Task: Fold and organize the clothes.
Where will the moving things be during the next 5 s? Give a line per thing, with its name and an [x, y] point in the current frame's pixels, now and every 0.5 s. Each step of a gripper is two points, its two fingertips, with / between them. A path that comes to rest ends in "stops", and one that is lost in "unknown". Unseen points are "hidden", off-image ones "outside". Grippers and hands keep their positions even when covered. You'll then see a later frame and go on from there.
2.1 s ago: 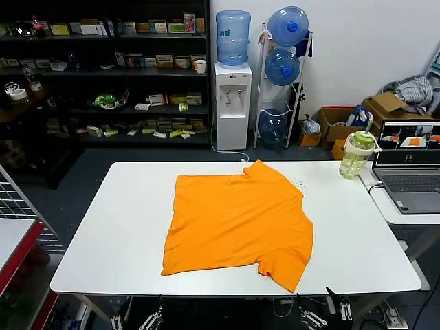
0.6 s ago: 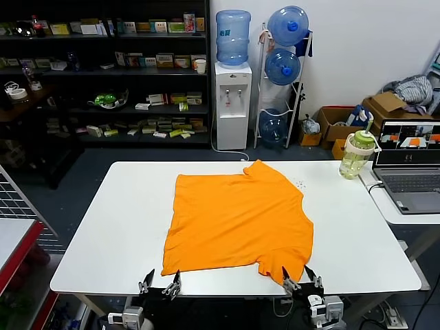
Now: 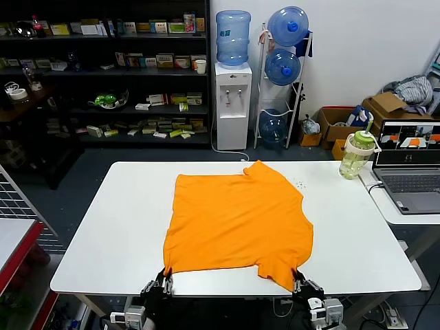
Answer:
robot's left gripper: [164, 268]/[171, 268] [162, 271]/[164, 271] [158, 271]/[160, 271] [165, 242]/[166, 242] [166, 225]/[170, 225] [153, 227]/[172, 229] [151, 243]/[177, 244] [151, 245]/[176, 246] [159, 246]/[173, 246] [166, 245]/[168, 245] [156, 244]/[157, 244]
robot's right gripper: [296, 272]/[294, 272] [303, 276]/[301, 277] [305, 275]/[303, 275] [299, 236]/[297, 236] [288, 215]/[283, 215] [304, 215]/[284, 215] [318, 235]/[293, 237] [317, 243]/[293, 243] [311, 246]/[299, 246] [309, 245]/[307, 245] [318, 245]/[316, 245]

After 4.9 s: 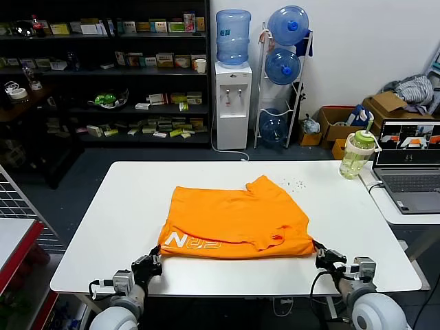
orange T-shirt: [238, 223] [240, 235] [243, 244] [243, 244] [243, 244] [243, 244] [243, 244] [243, 244] [242, 243] [241, 241] [242, 249]
robot's left gripper: [159, 244]/[160, 244] [153, 257]/[155, 257] [148, 265]/[160, 265] [141, 232]/[166, 231] [153, 206]/[176, 204] [159, 204]/[180, 203] [160, 203]/[181, 203] [167, 206]/[179, 206] [174, 205]/[175, 205] [170, 201]/[171, 201] [168, 214]/[170, 214]
robot's right gripper: [316, 243]/[314, 243] [328, 263]/[326, 262] [336, 268]/[324, 268] [331, 219]/[305, 218] [301, 191]/[279, 190] [285, 192]/[265, 192] [282, 196]/[262, 196] [275, 199]/[266, 199] [271, 196]/[269, 196] [280, 194]/[279, 194] [296, 211]/[294, 211]

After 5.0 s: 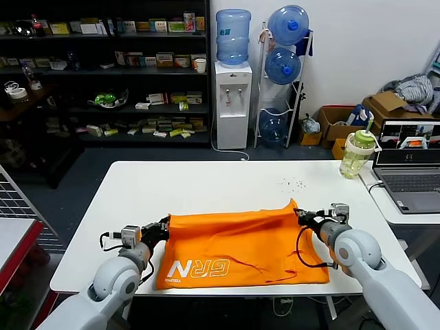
orange T-shirt: [242, 249] [244, 257] [245, 258] [245, 258] [245, 258] [233, 257] [204, 255] [169, 252] [126, 246] [140, 247] [151, 247]
robot's left gripper: [168, 214]/[170, 214] [170, 233]/[171, 233] [165, 240]/[174, 242] [158, 248]/[183, 251] [161, 255]/[180, 257] [170, 256]/[174, 257] [161, 246]/[163, 246] [106, 237]/[108, 237] [52, 219]/[54, 219] [106, 225]/[108, 225] [150, 230]/[152, 230]
robot's right gripper: [296, 211]/[294, 211] [301, 227]/[299, 227] [308, 236]/[298, 237] [319, 240]/[295, 241] [320, 241]/[295, 242] [320, 240]/[294, 242] [316, 235]/[291, 235] [309, 231]/[284, 232] [307, 231]/[282, 232] [310, 236]/[284, 236] [307, 237]/[281, 237]

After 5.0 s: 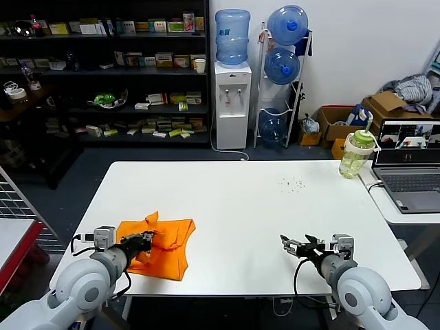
orange T-shirt: [151, 247] [151, 248] [151, 248] [151, 248] [151, 248] [151, 248] [152, 248] [146, 245] [118, 238] [78, 228] [118, 231]
robot's left gripper: [150, 230]/[152, 230] [159, 230]/[169, 230] [133, 232]/[158, 232] [104, 234]/[126, 236] [106, 236]/[127, 239] [112, 240]/[126, 242] [120, 242]/[122, 242] [124, 236]/[125, 236] [94, 221]/[95, 221] [53, 206]/[55, 207] [109, 215]/[111, 215]
robot's right gripper: [307, 237]/[281, 237] [306, 238]/[281, 238] [304, 238]/[280, 238] [306, 238]/[281, 238] [306, 239]/[281, 239] [306, 239]/[281, 239] [306, 239]/[281, 239] [308, 239]/[282, 239] [306, 229]/[281, 230] [302, 223]/[278, 224] [305, 225]/[280, 226]

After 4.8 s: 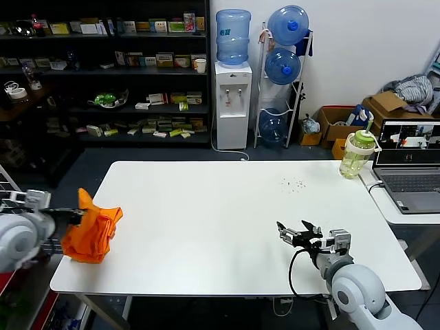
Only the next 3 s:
orange T-shirt: [91, 230] [159, 232] [194, 232] [224, 231] [229, 232] stops
robot's left gripper: [71, 207]/[73, 208] [176, 218]/[177, 218] [233, 218]/[234, 217] [253, 217]/[255, 217] [250, 207]/[262, 205] [163, 197]/[185, 193] [116, 213]/[144, 216]
robot's right gripper: [303, 222]/[278, 223] [313, 233]/[287, 232] [318, 239]/[291, 237] [318, 238]/[292, 237] [320, 227]/[294, 226] [344, 213]/[317, 215] [362, 221]/[331, 224]

